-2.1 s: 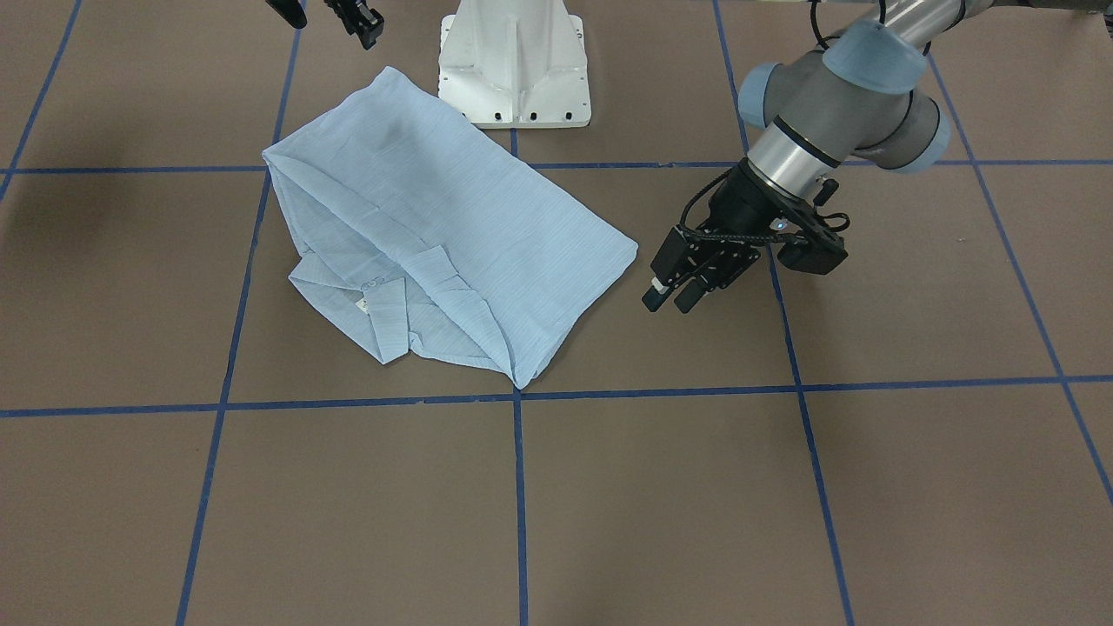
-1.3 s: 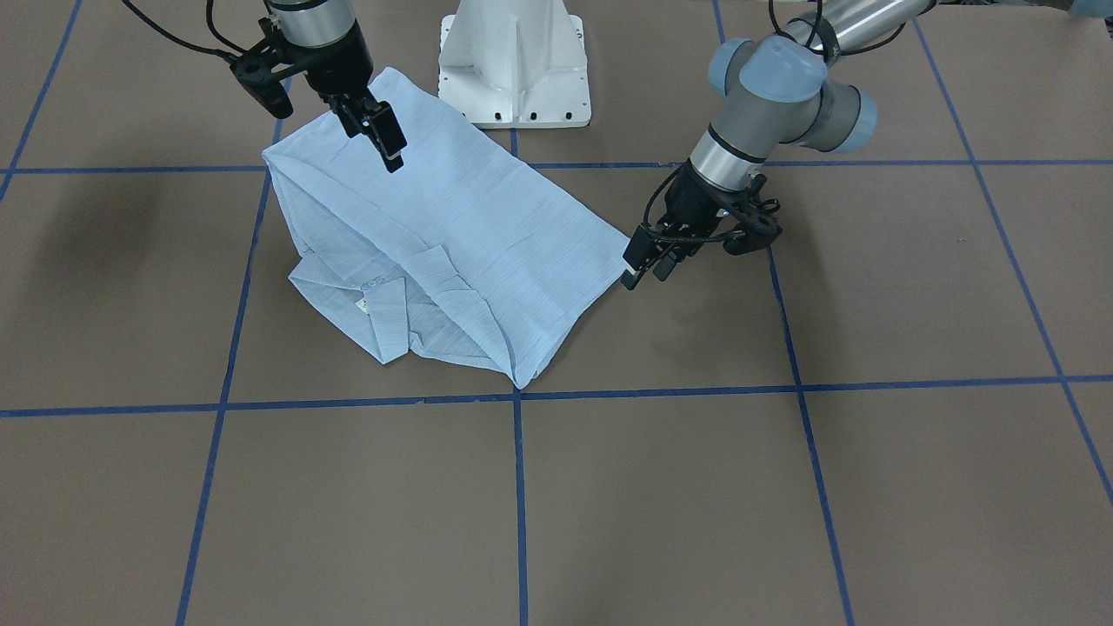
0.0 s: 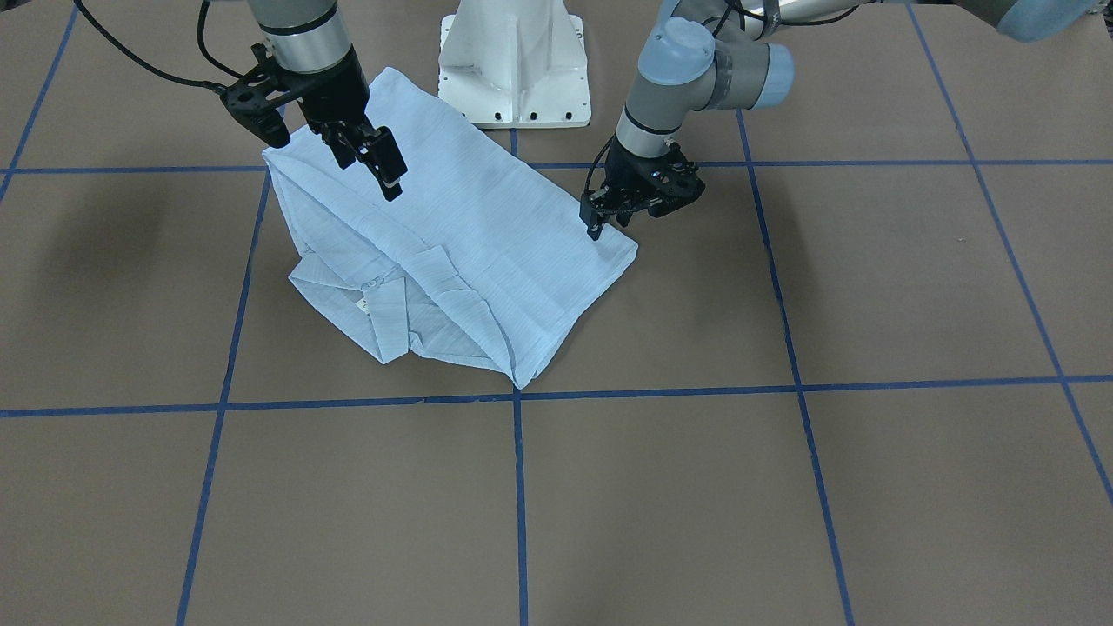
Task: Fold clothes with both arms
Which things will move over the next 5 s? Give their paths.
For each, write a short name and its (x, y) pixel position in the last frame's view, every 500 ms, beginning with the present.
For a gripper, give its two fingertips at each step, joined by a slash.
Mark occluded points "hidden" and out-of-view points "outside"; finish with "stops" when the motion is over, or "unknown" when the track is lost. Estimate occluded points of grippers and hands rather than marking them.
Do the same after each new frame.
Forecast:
light blue shirt: (443, 235) (460, 248) (487, 278) (531, 337) (535, 345) stops
robot's left gripper: (620, 225)/(591, 238) (613, 248)/(610, 249) (658, 320)/(658, 320) (669, 462)/(669, 462) (681, 484)/(668, 486) (710, 433)/(676, 434) (720, 425)/(687, 427) stops
robot's right gripper: (394, 198)/(351, 168) (393, 206)/(350, 176) (393, 207)/(350, 177) (395, 209)/(352, 179) (424, 224)/(378, 201) (466, 194)/(408, 193) (479, 185)/(423, 197) (503, 192)/(452, 205) (499, 197)/(451, 210) (462, 209)/(413, 222) (375, 209)/(320, 219)

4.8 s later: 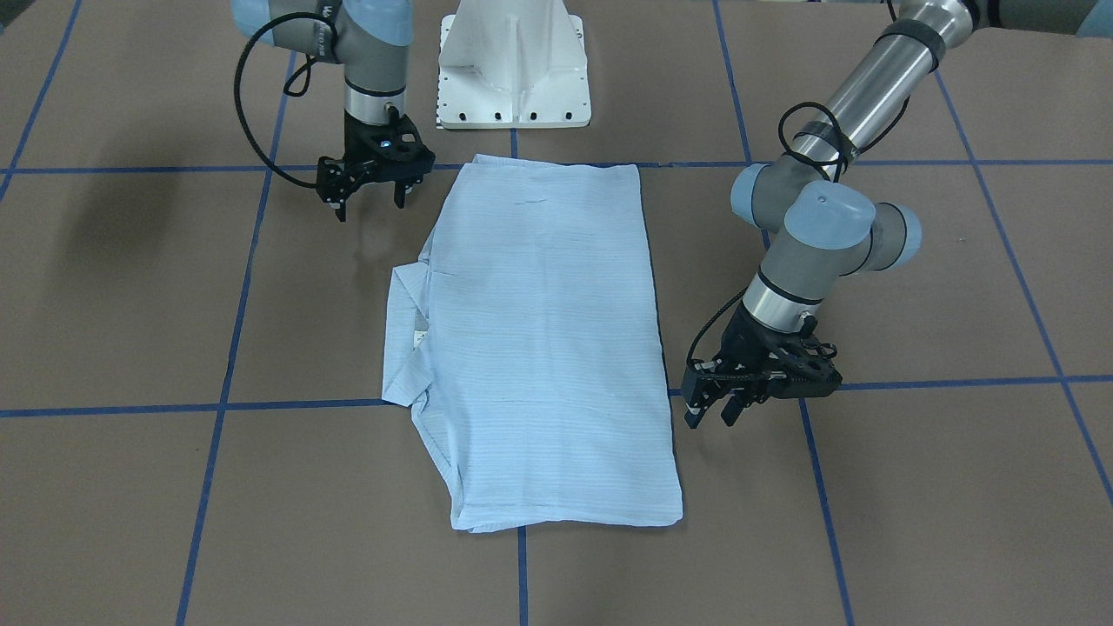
robot's right gripper: (396, 208)/(343, 221) (391, 214)/(332, 215) (451, 215)/(403, 203) (478, 195)/(448, 175) (485, 180)/(464, 158) (491, 170)/(473, 149) (490, 169)/(471, 148) (487, 172)/(469, 152) stops

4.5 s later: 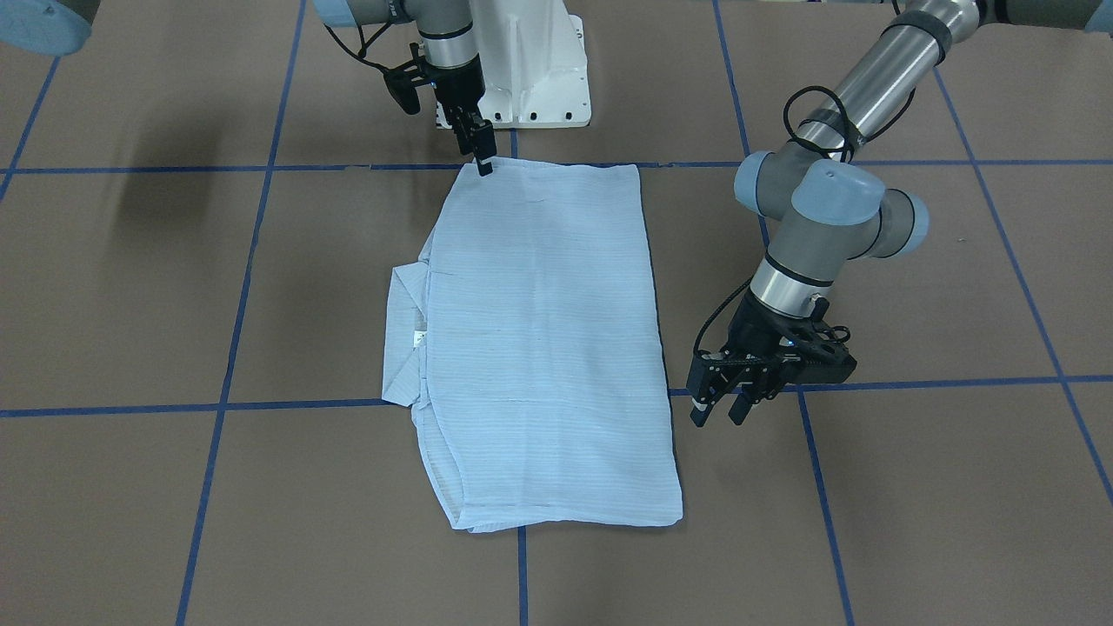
robot's left gripper: (732, 423)/(696, 424) (732, 422)/(696, 424) (732, 422)/(696, 423) (731, 410)/(696, 411) (698, 303)/(670, 304) (660, 205)/(636, 207) (644, 180)/(622, 183) (639, 173)/(617, 177) (630, 176)/(624, 177) (626, 175)/(625, 175) (611, 149)/(610, 149)
robot's right gripper: (486, 176)/(468, 156) (485, 175)/(470, 159) (482, 172)/(479, 168) (483, 172)/(483, 172) (483, 165)/(483, 165) (483, 164)/(483, 164) (483, 163)/(483, 163) (483, 163)/(483, 163) (483, 163)/(483, 163) (483, 164)/(483, 164) (479, 154)/(479, 154)

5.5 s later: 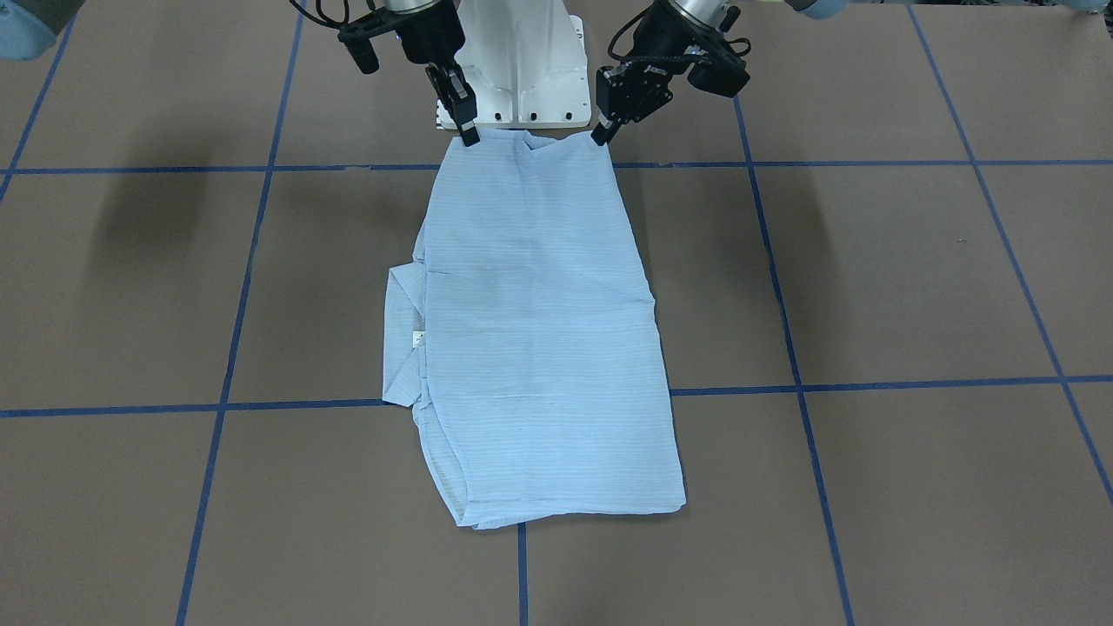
light blue shirt: (536, 339) (537, 376) (540, 391) (543, 404) (544, 410) stops
robot's left gripper: (596, 148)/(596, 148) (611, 264)/(611, 264) (631, 379)/(631, 379) (646, 444)/(646, 444) (653, 464)/(653, 464) (664, 473)/(663, 473) (677, 481)/(676, 481) (717, 491)/(687, 496) (777, 511)/(741, 514) (848, 483)/(808, 479) (990, 422)/(921, 402)
robot's right gripper: (473, 147)/(473, 147) (478, 234)/(478, 234) (494, 357)/(494, 357) (478, 436)/(478, 436) (475, 463)/(475, 463) (467, 479)/(467, 479) (465, 483)/(462, 480) (444, 503)/(416, 473) (361, 524)/(310, 490) (175, 512)/(107, 501) outside

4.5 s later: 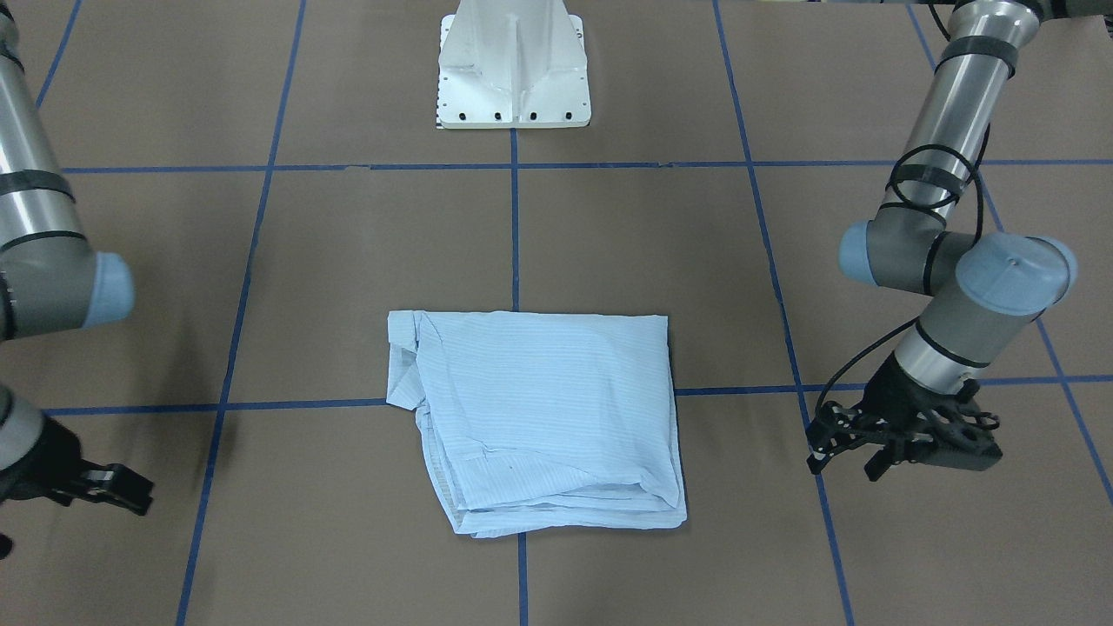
robot's left gripper: (860, 479)/(814, 473) (1005, 413)/(934, 393) outside/(1036, 297) outside/(1049, 267) outside/(1041, 257) (1111, 280)/(1037, 258) (1107, 285)/(1030, 259) (1106, 289)/(1028, 262) stops
robot's right gripper: (153, 510)/(84, 501) outside outside outside outside outside outside outside stops

